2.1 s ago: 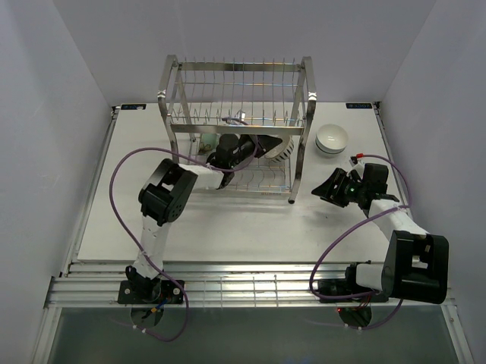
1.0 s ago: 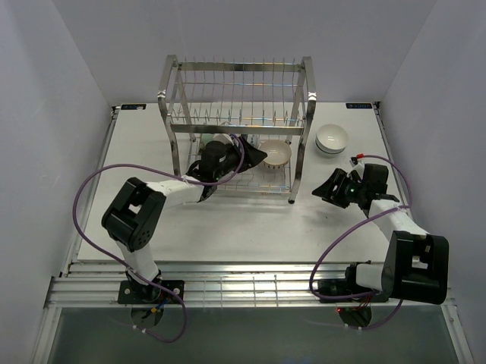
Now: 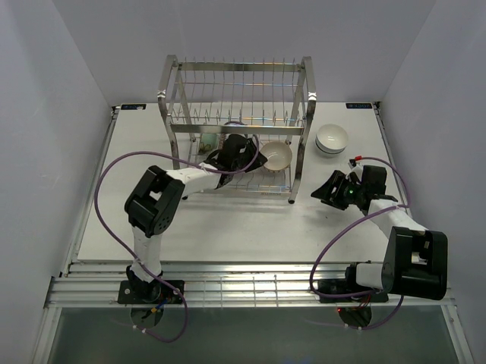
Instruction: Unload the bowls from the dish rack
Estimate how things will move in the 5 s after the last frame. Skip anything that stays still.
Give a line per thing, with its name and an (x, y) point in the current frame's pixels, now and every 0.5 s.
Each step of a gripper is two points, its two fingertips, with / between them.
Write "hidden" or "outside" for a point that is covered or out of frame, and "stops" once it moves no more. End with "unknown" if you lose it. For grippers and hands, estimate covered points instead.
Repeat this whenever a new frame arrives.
cream bowl with patterned rim: (276, 156) (273, 160) (271, 163) (269, 170) (255, 200) (243, 206) (237, 208) (237, 208) (236, 208) (242, 210) (254, 214)
robot's left gripper: (261, 162)/(266, 160) (262, 164)/(262, 164) (261, 167)/(262, 167) (260, 171)/(260, 171) (245, 200)/(245, 200) (230, 201)/(230, 201) (226, 198)/(226, 198) (220, 201)/(220, 201) (222, 202)/(222, 202) (226, 197)/(230, 199) (214, 185)/(235, 196)
robot's right gripper: (312, 194)/(321, 199) (312, 195)/(321, 201) (312, 195)/(322, 200) (314, 195)/(324, 201) (312, 194)/(323, 198) (285, 201)/(297, 201) (257, 208)/(271, 207) (253, 204)/(267, 204) (244, 210)/(257, 210) (250, 208)/(252, 208) (264, 215)/(267, 215)

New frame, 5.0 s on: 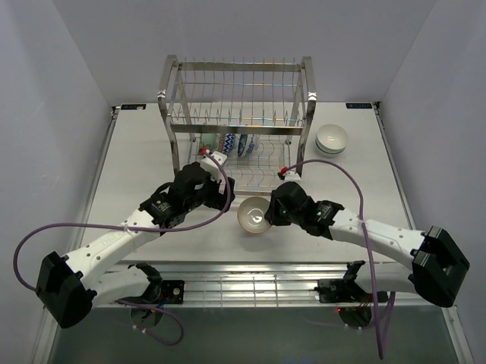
cream bowl with patterned rim: (255, 215) (297, 208) (337, 178) (349, 146) (344, 125) (339, 130) (333, 130) (332, 132) stops
robot's right gripper: (266, 215)/(269, 215) (308, 213)/(311, 214) (355, 197)/(357, 199) (360, 133)/(363, 135) (353, 133)/(355, 135) (349, 137)/(351, 138) (342, 136)/(345, 137) (341, 137)/(346, 139) (339, 133)/(350, 136) (348, 136)/(349, 136) (345, 139)/(351, 140)

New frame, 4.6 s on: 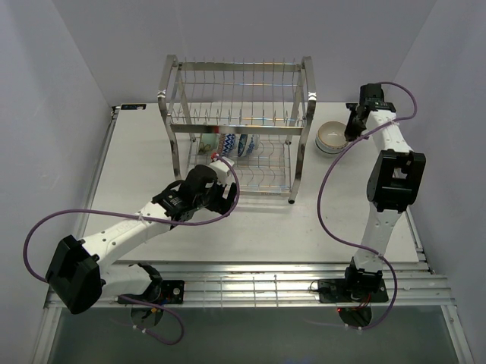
robot's left gripper: (213, 192)/(234, 203) (213, 192)/(234, 204) (212, 188)/(233, 199) (219, 191)/(241, 196) (232, 170)/(253, 172) (235, 146)/(255, 148) (243, 144)/(262, 148) (241, 141)/(261, 144) (248, 142)/(270, 147) (248, 144)/(265, 146) (256, 140)/(261, 140)
robot's right gripper: (348, 140)/(348, 140) (343, 137)/(352, 139) (343, 128)/(356, 133) (330, 161)/(340, 166) (320, 182)/(326, 185) (318, 181)/(323, 183) stops

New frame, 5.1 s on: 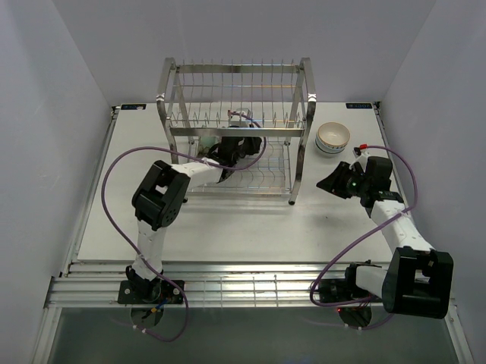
blue floral bowl: hidden hidden (251, 144) (253, 154) (254, 175) (256, 190) (257, 205) hidden (257, 226) (263, 227) (266, 224)
robot's left gripper: (256, 140)/(261, 140) (256, 141)/(260, 141) (259, 140)/(262, 140) (263, 152)/(266, 152) (263, 173)/(265, 173) (261, 203)/(262, 203) (262, 216)/(264, 220) (259, 242)/(261, 247) (265, 238)/(266, 244) (271, 239)/(271, 245) (263, 228)/(267, 248)
robot's right gripper: (318, 184)/(322, 186) (319, 186)/(323, 188) (319, 187)/(324, 189) (319, 188)/(324, 189) (321, 186)/(325, 188) (320, 187)/(326, 189) (291, 196)/(301, 198) (278, 191)/(289, 190) (265, 219)/(276, 214) (273, 221)/(273, 221) (275, 220)/(275, 220)

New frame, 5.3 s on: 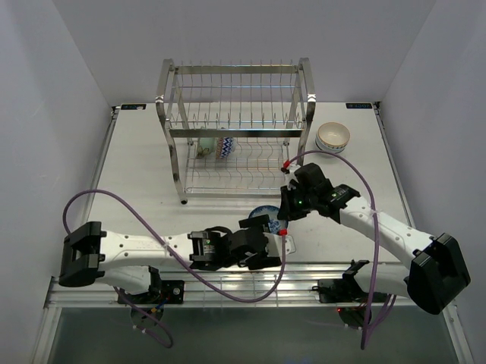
blue floral bowl: (268, 221) (298, 203) (330, 184) (342, 133) (341, 117) (339, 124) (336, 131) stops
robot's left gripper: (261, 225)/(268, 252) (250, 223)/(260, 250) (232, 200)/(248, 222) (218, 189)/(236, 204) (214, 188)/(235, 205) (213, 189)/(234, 206) stops
robot's right gripper: (278, 216)/(279, 216) (312, 201)/(312, 201) (344, 188)/(345, 188) (355, 138)/(355, 139) (354, 122)/(354, 123) (353, 129)/(353, 129) (348, 136)/(349, 137) (343, 130)/(351, 134) (345, 126)/(354, 130) (350, 121)/(366, 128) (334, 168)/(348, 175)

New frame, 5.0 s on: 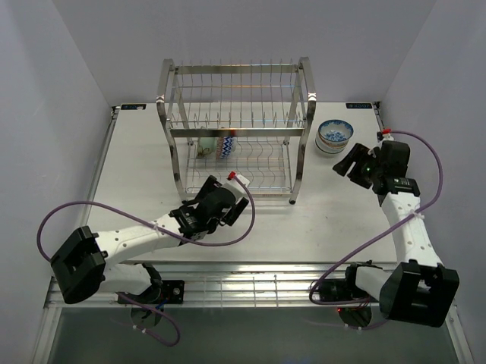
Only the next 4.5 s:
blue zigzag bowl: (226, 144) (226, 144) (226, 144) (226, 144) (226, 144) (226, 144) (227, 144) (229, 143) (236, 146) (238, 157)
robot's left gripper: (211, 191)/(232, 206) (214, 191)/(237, 202) (211, 177)/(235, 180) (214, 159)/(237, 162) (217, 142)/(236, 144) (228, 139)/(240, 141) (231, 140)/(234, 140) (235, 138)/(237, 138) (244, 137)/(244, 137) (245, 156)/(245, 156)
robot's right gripper: (335, 167)/(349, 174) (328, 179)/(342, 185) (324, 184)/(337, 190) (323, 185)/(332, 189) stops

